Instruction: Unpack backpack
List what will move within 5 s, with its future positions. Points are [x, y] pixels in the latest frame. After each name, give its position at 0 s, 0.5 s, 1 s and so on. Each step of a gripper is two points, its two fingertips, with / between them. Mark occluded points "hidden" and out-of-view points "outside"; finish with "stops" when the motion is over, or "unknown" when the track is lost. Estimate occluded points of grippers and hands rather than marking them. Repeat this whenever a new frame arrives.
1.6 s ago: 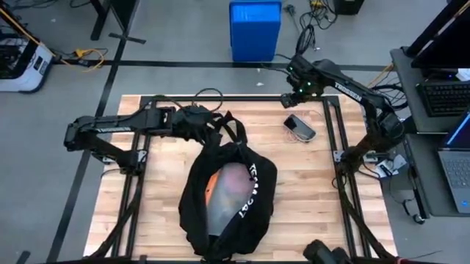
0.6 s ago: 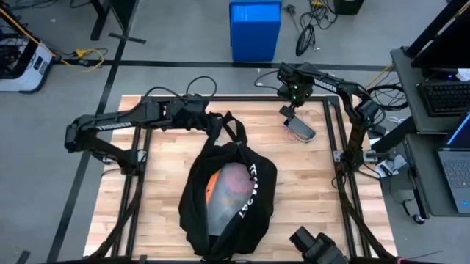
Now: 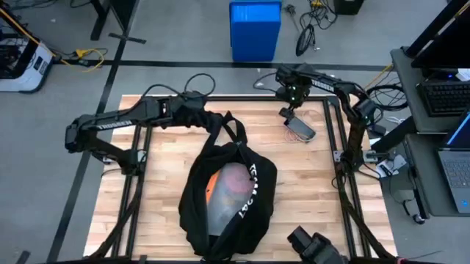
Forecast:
smartphone: [300, 128] [300, 128] [300, 128] [300, 128] [300, 128] [300, 128] [299, 128] [301, 128] [296, 124] [290, 120] [267, 129]
right gripper: [286, 116]/[301, 109] [285, 120]/[300, 112] [285, 125]/[300, 115] [286, 128]/[300, 118] [289, 130]/[301, 120] [289, 130]/[300, 120] [289, 129]/[300, 120] [291, 129]/[301, 120] [286, 124]/[297, 115] [281, 119]/[292, 111] [259, 126]/[270, 120]

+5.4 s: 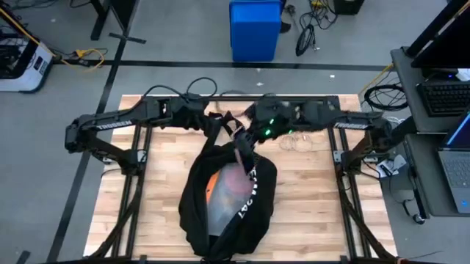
smartphone: [244, 155] [231, 183] [242, 186] [241, 182] [239, 176] stops
left gripper: [216, 125]/[217, 119] [209, 130]/[211, 125] [198, 129]/[200, 126] [193, 135]/[196, 132] [193, 134]/[195, 131] [191, 131]/[194, 127] [198, 125]/[200, 121] [210, 125]/[213, 120] [215, 127]/[218, 121] [216, 131]/[218, 125] [216, 137]/[218, 131]
right gripper: [237, 150]/[250, 145] [223, 181]/[235, 173] [234, 186]/[246, 177] [237, 169]/[251, 160] [253, 129]/[266, 124] [278, 105]/[292, 102] [292, 128]/[305, 123] [292, 135]/[307, 128] [294, 139]/[309, 131] [297, 141]/[309, 134] [298, 140]/[305, 136]

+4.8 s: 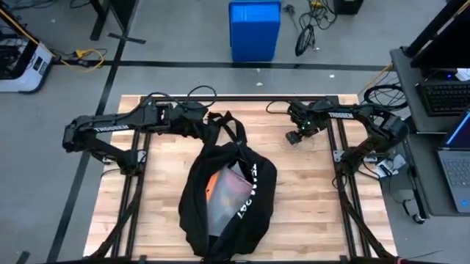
thin white cable: [301, 139] [301, 138] [299, 136] [266, 135] [254, 152] [242, 169] [231, 186] [233, 185] [234, 180] stops
left gripper: [216, 134]/[218, 128] [215, 141]/[217, 136] [214, 147]/[216, 142] [213, 150]/[215, 145] [209, 150]/[210, 144] [206, 149]/[205, 143] [202, 148]/[201, 142] [202, 148]/[200, 142] [203, 146]/[199, 139] [215, 161]/[214, 154] [222, 175]/[225, 167]
right gripper: [297, 141]/[307, 136] [298, 139]/[301, 137] [295, 139]/[297, 137] [262, 136]/[264, 134] [254, 153]/[257, 151] [246, 169]/[249, 167] [238, 186]/[241, 184] [237, 178]/[246, 176] [236, 164]/[249, 161] [252, 141]/[265, 141] [266, 125]/[278, 127]

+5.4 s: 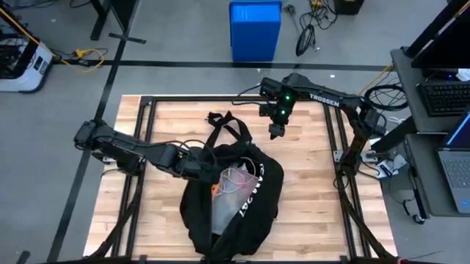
thin white cable: [235, 178] [235, 178] [231, 174] [225, 164] stops
black backpack: [231, 196] [231, 196] [229, 192] [221, 181] stops
left gripper: [215, 180]/[218, 172] [212, 178]/[214, 175] [211, 165]/[213, 163] [204, 150]/[208, 148] [203, 139]/[212, 133] [219, 125]/[225, 114] [230, 130]/[236, 119] [229, 134]/[236, 124] [228, 137]/[236, 128] [229, 140]/[236, 131] [230, 143]/[236, 134]
right gripper: [268, 132]/[281, 133] [265, 131]/[278, 132] [257, 133]/[269, 136] [246, 143]/[257, 147] [254, 135]/[266, 139] [261, 123]/[274, 125] [261, 127]/[274, 127] [255, 136]/[267, 134] [252, 140]/[262, 138] [249, 142]/[258, 140] [247, 144]/[253, 143]

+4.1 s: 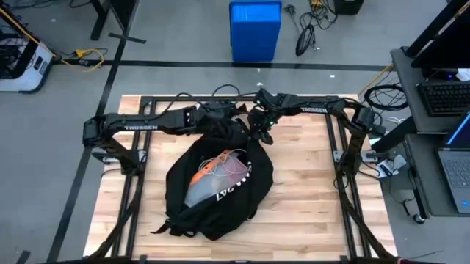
left gripper: [228, 138]/[236, 128] [229, 140]/[236, 131] [230, 143]/[236, 135] [232, 146]/[237, 138] [233, 149]/[238, 141] [236, 152]/[241, 144] [236, 153]/[242, 145] stops
right gripper: [251, 141]/[261, 139] [249, 142]/[257, 141] [247, 144]/[253, 143] [245, 145]/[249, 145] [247, 137]/[250, 138] [250, 125]/[253, 126] [254, 122]/[258, 123] [254, 132]/[262, 132] [250, 140]/[260, 139] [248, 146]/[258, 143] [246, 152]/[256, 149]

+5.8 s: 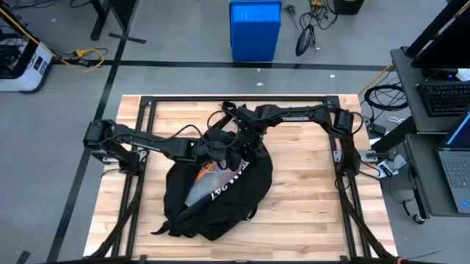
right gripper: [245, 160]/[250, 158] [244, 160]/[247, 158] [245, 158]/[248, 156] [247, 154]/[250, 153] [248, 150]/[251, 148] [248, 145]/[251, 144] [248, 144]/[250, 143] [248, 141]/[250, 140] stops

